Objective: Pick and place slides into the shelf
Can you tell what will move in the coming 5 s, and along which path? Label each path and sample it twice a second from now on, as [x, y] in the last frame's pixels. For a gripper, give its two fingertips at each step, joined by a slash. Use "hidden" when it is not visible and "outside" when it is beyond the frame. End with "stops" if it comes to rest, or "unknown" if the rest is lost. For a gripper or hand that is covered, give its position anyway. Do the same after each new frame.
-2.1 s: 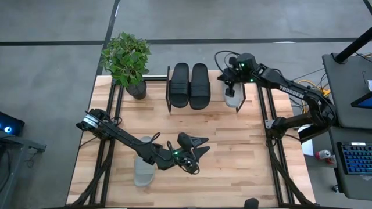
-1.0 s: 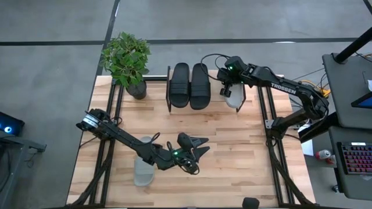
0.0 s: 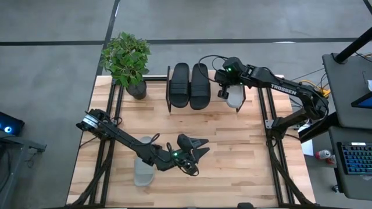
robot's left gripper: [208, 141]/[209, 148] [208, 141]/[209, 149] [206, 139]/[208, 146] [203, 135]/[204, 142] [189, 126]/[192, 134] [172, 119]/[176, 128] [161, 117]/[166, 126] [155, 118]/[160, 126] [153, 119]/[158, 128] [150, 117]/[155, 126] [141, 107]/[148, 117]
robot's right gripper: [215, 81]/[216, 81] [214, 82]/[214, 82] [214, 82]/[214, 82] [211, 83]/[211, 83] [202, 95]/[202, 95] [196, 121]/[196, 121] [187, 141]/[187, 140] [177, 155]/[175, 150] [171, 166]/[167, 159] [164, 172]/[159, 166] [162, 168]/[159, 161]

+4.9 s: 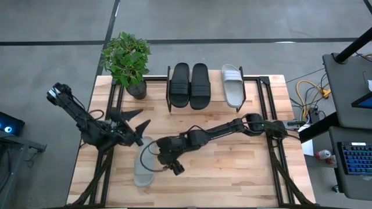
robot's left gripper: [143, 110]/[150, 119] [138, 104]/[145, 114] [138, 104]/[146, 114] [138, 104]/[146, 115] [138, 104]/[146, 115] [138, 105]/[146, 115] [145, 112]/[153, 122] [145, 112]/[152, 122] [144, 121]/[152, 130] [151, 143]/[156, 152] [155, 152]/[160, 160]
robot's right gripper: [163, 169]/[159, 161] [158, 167]/[155, 159] [157, 168]/[154, 161] [152, 173]/[149, 166] [150, 178]/[147, 171] [148, 179]/[145, 172] [150, 174]/[147, 167] [160, 155]/[159, 147] [168, 138]/[167, 131] [175, 121]/[175, 112] [183, 107]/[185, 98]

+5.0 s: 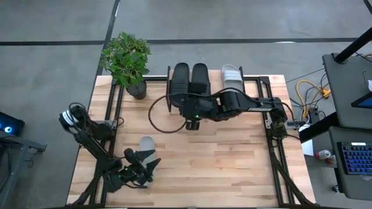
robot's left gripper: [155, 152]/[160, 160] [143, 139]/[149, 150] [127, 123]/[132, 136] [121, 117]/[125, 132] [110, 97]/[116, 114] [89, 81]/[98, 101] [101, 104]/[110, 124] [155, 89]/[163, 103] [133, 50]/[146, 65] [127, 46]/[139, 59] [141, 63]/[148, 78]
robot's right gripper: [183, 107]/[185, 98] [183, 108]/[185, 98] [186, 102]/[187, 93] [186, 101]/[188, 92] [186, 101]/[187, 92] [186, 101]/[187, 92] [186, 101]/[187, 92] [187, 101]/[189, 91] [200, 96]/[202, 87] [211, 92]/[214, 83] [211, 92]/[214, 83]

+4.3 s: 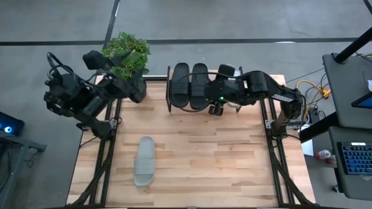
robot's left gripper: [132, 50]/[143, 64] [137, 55]/[146, 69] [144, 75]/[148, 89] [143, 98]/[144, 111] [142, 118]/[142, 128] [140, 133]/[139, 143] [142, 144]/[141, 151] [141, 150]/[140, 157] [144, 156]/[142, 163] [145, 161]/[144, 169] [144, 166]/[142, 172]

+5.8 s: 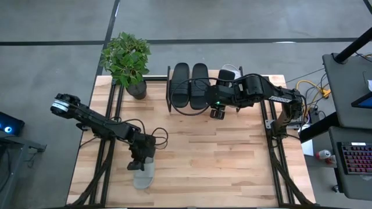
light gray slide sandal: [145, 164] [145, 159] [148, 151] [154, 152] [164, 166] [168, 175] [172, 183] [178, 185] [176, 187] [175, 189] [173, 190]
robot's left gripper: [144, 170]/[144, 170] [142, 166]/[142, 166] [143, 159]/[143, 159] [148, 162]/[148, 162] [153, 178]/[153, 178] [157, 184]/[157, 184] [159, 193]/[159, 193] [164, 192]/[164, 192] [163, 193]/[163, 193] [164, 193]/[164, 193] [161, 196]/[161, 196]
robot's right gripper: [210, 98]/[213, 88] [210, 97]/[212, 88] [213, 98]/[213, 88] [206, 119]/[203, 110] [204, 134]/[199, 125] [208, 151]/[200, 143] [204, 158]/[196, 151] [197, 161]/[189, 154] [196, 164]/[187, 158] [195, 171]/[187, 165] [194, 171]/[186, 164]

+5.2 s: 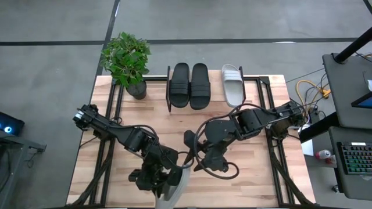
light gray slide sandal: [173, 190] [173, 190] [173, 190] [173, 190] [168, 188] [163, 186] [160, 178] [157, 166] [154, 157] [150, 154] [145, 151]
robot's left gripper: [158, 197]/[158, 197] [160, 196]/[160, 196] [161, 197]/[161, 197] [160, 198]/[160, 198] [161, 198]/[161, 198] [150, 192]/[150, 192] [152, 190]/[152, 190] [152, 177]/[152, 177] [139, 163]/[139, 163] [124, 155]/[124, 155] [121, 153]/[121, 153]
robot's right gripper: [194, 170]/[186, 164] [193, 170]/[185, 164] [197, 176]/[188, 170] [194, 174]/[186, 168] [195, 174]/[185, 169] [196, 162]/[187, 154] [198, 154]/[189, 145] [201, 141]/[193, 133] [199, 116]/[190, 105] [210, 96]/[200, 85] [193, 101]/[184, 92]

